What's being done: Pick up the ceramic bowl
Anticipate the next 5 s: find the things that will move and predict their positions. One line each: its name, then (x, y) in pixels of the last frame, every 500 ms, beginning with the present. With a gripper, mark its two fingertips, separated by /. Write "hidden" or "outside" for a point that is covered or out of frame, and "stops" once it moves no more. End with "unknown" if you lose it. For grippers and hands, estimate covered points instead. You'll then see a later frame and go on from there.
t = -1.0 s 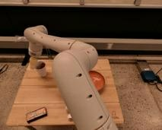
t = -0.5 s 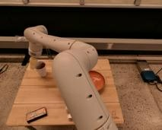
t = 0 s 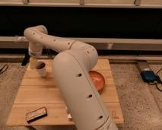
robot's right gripper: (33, 70)/(37, 58) (33, 70)/(37, 58) (33, 70)/(37, 58) (33, 70)/(37, 58) (37, 71)/(43, 59) (50, 77)/(58, 66) (64, 82)/(74, 72) (73, 81)/(83, 73) (81, 82)/(92, 75) (88, 86)/(100, 80) (89, 85)/(101, 80)

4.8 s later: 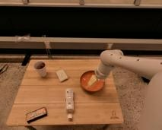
orange ceramic bowl: (92, 81) (92, 81) (92, 81) (92, 81) (92, 81) (92, 81) (91, 82) (90, 87) (91, 86) (93, 81) (93, 80)
robot's right gripper: (89, 86)/(101, 80) (88, 84)/(99, 78) (88, 84)/(100, 78) (90, 84)/(101, 79) (95, 85)/(107, 81) (94, 84)/(106, 81) (95, 85)/(104, 83) (99, 86)/(101, 86) (103, 81)/(103, 81) (104, 77)/(105, 77) (104, 76)/(105, 76)

